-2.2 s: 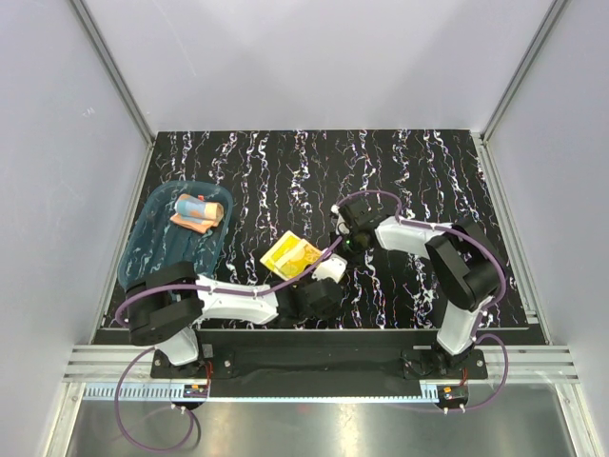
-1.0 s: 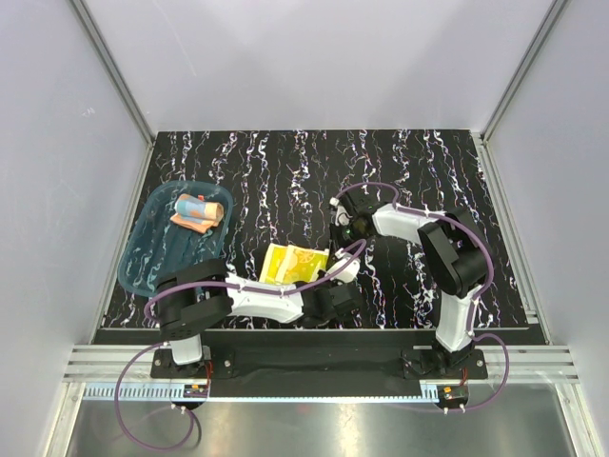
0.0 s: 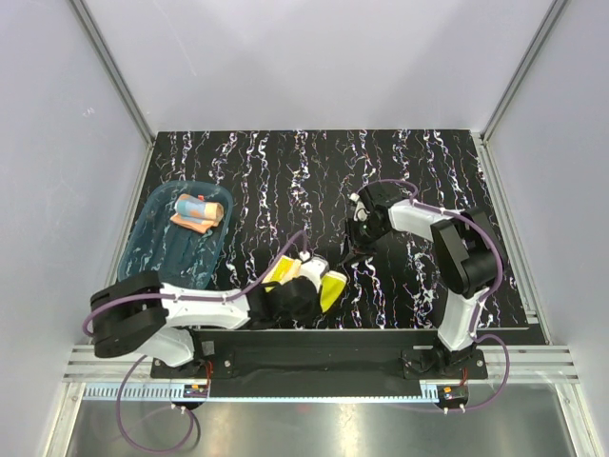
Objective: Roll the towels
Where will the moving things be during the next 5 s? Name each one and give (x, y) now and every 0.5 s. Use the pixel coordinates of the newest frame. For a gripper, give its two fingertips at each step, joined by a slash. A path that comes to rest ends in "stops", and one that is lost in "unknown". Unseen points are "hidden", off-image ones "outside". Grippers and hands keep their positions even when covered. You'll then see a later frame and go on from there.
yellow towel: (305, 283) (301, 284) (290, 285) (284, 280) (281, 278) (282, 278) (302, 277) (312, 282) (311, 281) (305, 279) (301, 278)
robot's left gripper: (319, 308)/(321, 309) (308, 300)/(310, 300) (294, 304)/(296, 303) (286, 301)/(287, 299) (285, 298)/(287, 296) (285, 297)/(286, 295) (280, 295)/(291, 293) (321, 288)/(333, 295) (323, 293)/(335, 301) (312, 296)/(331, 307) (307, 302)/(326, 313)
robot's right gripper: (342, 262)/(348, 263) (351, 256)/(358, 257) (342, 264)/(353, 267) (309, 289)/(321, 290) (294, 283)/(307, 284) (295, 280)/(298, 281) (319, 276)/(324, 276) (329, 286)/(340, 285) stops

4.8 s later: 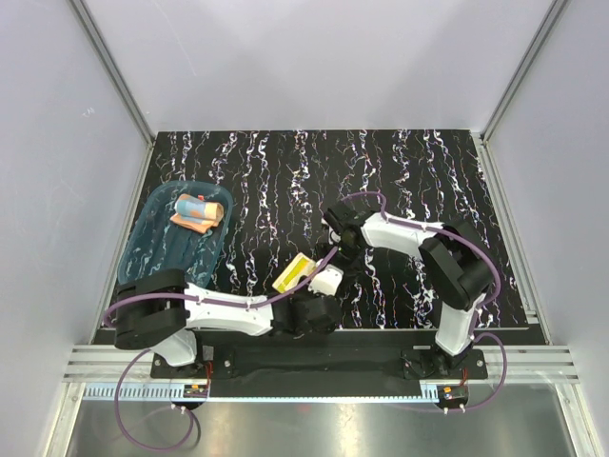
yellow towel: (301, 279) (302, 278) (308, 279) (317, 283) (325, 290) (320, 294) (307, 294) (297, 291) (291, 292) stops
robot's left gripper: (308, 301)/(327, 312) (311, 301)/(322, 307) (315, 301)/(318, 303) (316, 301)/(319, 302) (324, 303)/(327, 303) (325, 308)/(327, 307) (311, 305)/(312, 302) (303, 301)/(304, 299) (293, 307)/(295, 304) (287, 307)/(289, 304) (283, 304)/(293, 302)
robot's right gripper: (324, 289)/(344, 286) (325, 283)/(344, 282) (331, 273)/(349, 275) (334, 271)/(351, 274) (346, 263)/(366, 264) (356, 255)/(376, 257) (341, 272)/(359, 276) (316, 288)/(332, 290) (299, 291)/(314, 293) (293, 293)/(297, 293) (303, 286)/(308, 286)

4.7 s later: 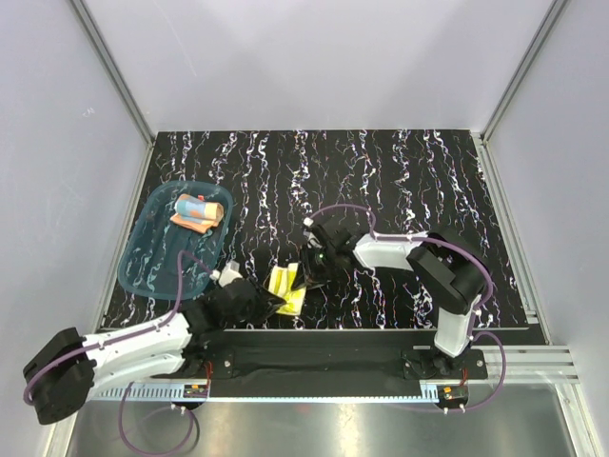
yellow towel: (286, 289) (297, 289) (300, 288) (304, 288) (312, 287) (319, 288) (324, 290) (326, 288) (330, 284) (328, 283) (320, 282)
robot's left gripper: (278, 306)/(283, 300) (304, 296)/(321, 299) (303, 300)/(323, 309) (305, 301)/(316, 305) (304, 300)/(310, 302) (305, 301)/(311, 302) (311, 301)/(316, 302) (316, 302)/(321, 301) (324, 298)/(328, 296) (325, 298)/(329, 296) (309, 299)/(326, 295)
robot's right gripper: (295, 289)/(299, 289) (306, 287)/(311, 287) (310, 289)/(315, 289) (311, 290)/(316, 290) (307, 288)/(325, 287) (320, 283)/(337, 284) (331, 271)/(352, 272) (345, 244)/(369, 248) (335, 287)/(355, 293) (325, 284)/(336, 288) (319, 284)/(323, 285)

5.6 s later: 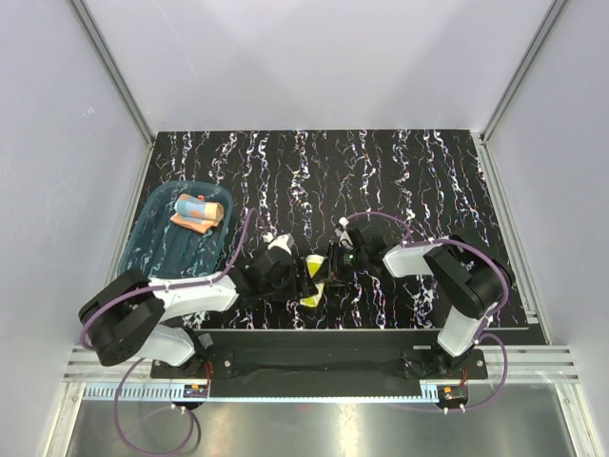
yellow towel: (313, 281) (314, 279) (311, 278) (297, 283) (253, 251) (203, 237) (186, 233) (190, 228) (193, 222) stops
robot's left gripper: (297, 292)/(316, 290) (313, 287)/(314, 287) (313, 285)/(316, 284) (292, 290)/(295, 290) (250, 258)/(254, 257) (199, 245)/(203, 242) (186, 241)/(188, 237) (193, 234)/(194, 231) (195, 227)/(197, 222) (195, 233)/(200, 218) (193, 237)/(202, 217)
robot's right gripper: (313, 283)/(318, 285) (313, 281)/(317, 282) (307, 270)/(326, 277) (350, 263)/(378, 272) (351, 263)/(379, 271) (351, 267)/(379, 275) stops

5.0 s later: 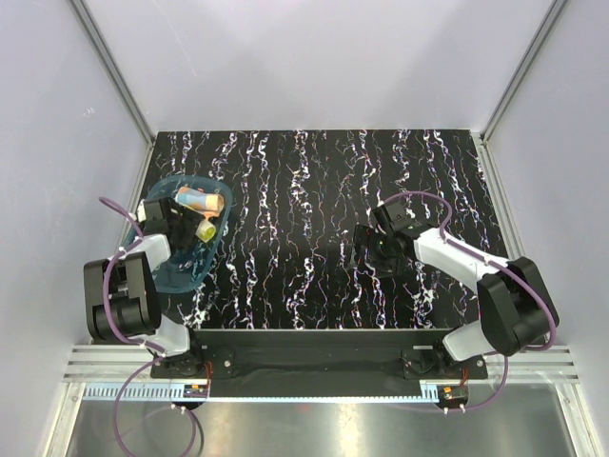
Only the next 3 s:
robot's left gripper: (193, 237)/(202, 217) (191, 234)/(202, 212) (179, 232)/(192, 210) (155, 227)/(175, 208) (154, 234)/(185, 218) (146, 233)/(182, 222) (152, 229)/(187, 218)
robot's right gripper: (348, 267)/(375, 274) (349, 269)/(377, 276) (350, 264)/(378, 271) (351, 258)/(379, 263) (356, 254)/(383, 257) (364, 256)/(389, 255) (365, 259)/(390, 256)

